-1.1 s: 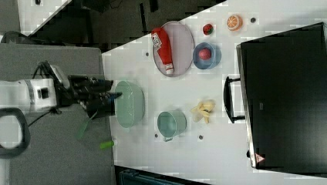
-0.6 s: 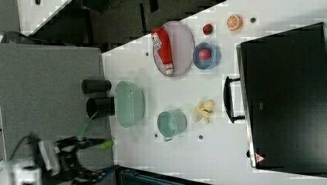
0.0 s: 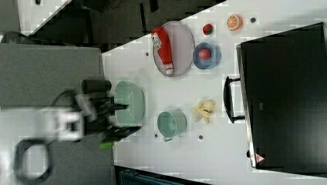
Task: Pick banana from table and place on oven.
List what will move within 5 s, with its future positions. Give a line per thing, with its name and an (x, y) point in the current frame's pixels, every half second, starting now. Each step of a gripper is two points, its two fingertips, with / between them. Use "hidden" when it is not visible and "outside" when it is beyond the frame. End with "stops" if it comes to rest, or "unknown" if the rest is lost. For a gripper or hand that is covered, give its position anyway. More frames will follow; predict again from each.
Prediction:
peeled toy banana: (203, 111) (203, 111) (203, 111) (202, 110) (189, 107) (176, 103) (143, 98) (146, 95) (209, 106) (269, 115) (267, 111)
black two-finger gripper: (128, 106)/(142, 127) (159, 102)/(171, 121) (185, 100)/(197, 117) (193, 102)/(204, 117) (183, 102)/(192, 113) (173, 102)/(180, 108) (141, 100)/(148, 105) (142, 98)/(150, 104) (204, 108)/(212, 115) (262, 118)/(270, 126) (230, 109)/(243, 122)

